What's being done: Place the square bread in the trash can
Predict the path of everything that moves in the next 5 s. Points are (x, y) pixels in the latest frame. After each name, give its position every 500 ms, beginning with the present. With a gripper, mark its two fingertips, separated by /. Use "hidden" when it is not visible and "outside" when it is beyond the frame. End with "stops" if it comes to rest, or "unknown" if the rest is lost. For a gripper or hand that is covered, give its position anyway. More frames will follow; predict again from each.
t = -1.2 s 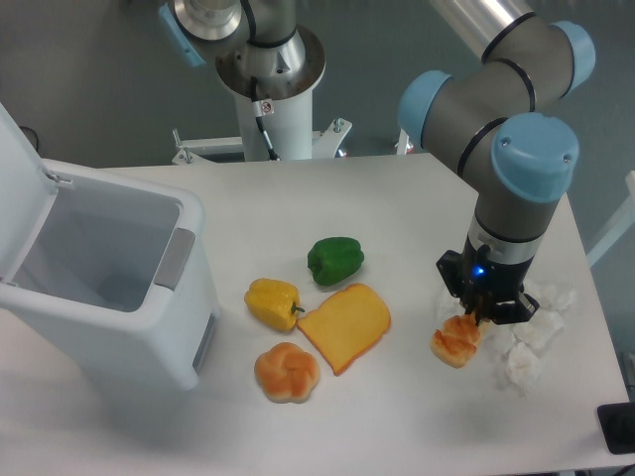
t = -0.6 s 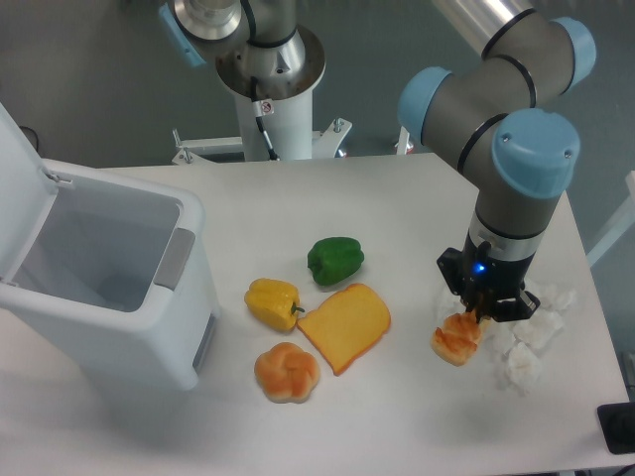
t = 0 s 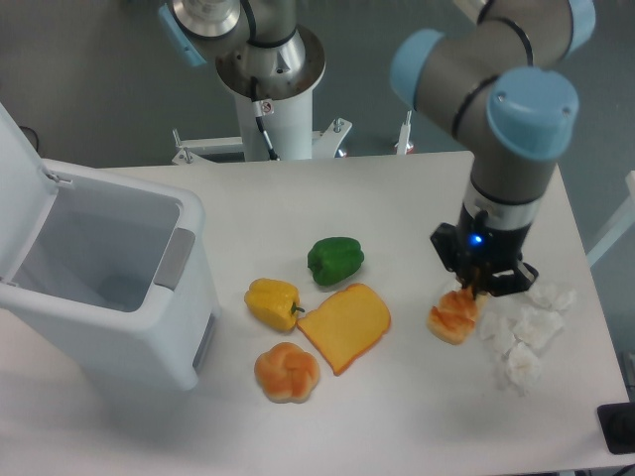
orange ridged bread piece: (455, 314) (375, 292) (251, 261) (170, 247) (104, 240) (102, 249) (111, 260) (128, 267) (141, 269) (122, 265) (115, 285)
gripper: (476, 296)/(467, 291) (394, 276)/(385, 271) (272, 246)/(263, 242) (151, 219)/(139, 212) (115, 222)/(91, 206) (131, 236)/(75, 197) (134, 247)/(79, 207) (159, 252)/(101, 215) (175, 253)/(115, 217) (142, 245)/(82, 208) (143, 248)/(82, 211)

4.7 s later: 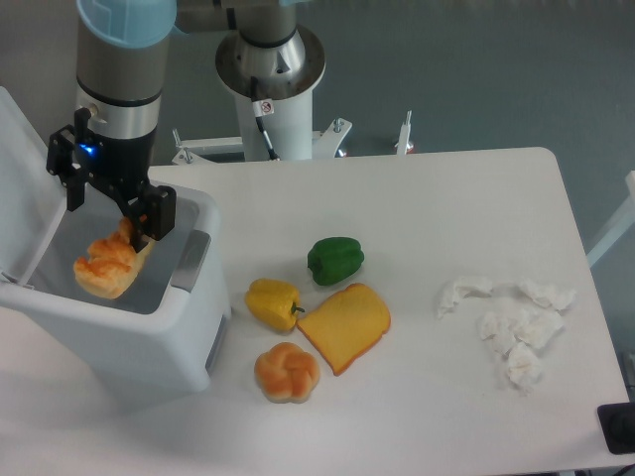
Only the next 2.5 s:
orange ridged bread piece: (113, 263) (117, 302) (119, 319) stops
gripper: (137, 245)/(77, 207) (144, 248)/(83, 211) (193, 245)/(127, 212) (337, 245)/(272, 214) (434, 279)/(384, 240) (471, 320)/(424, 279)

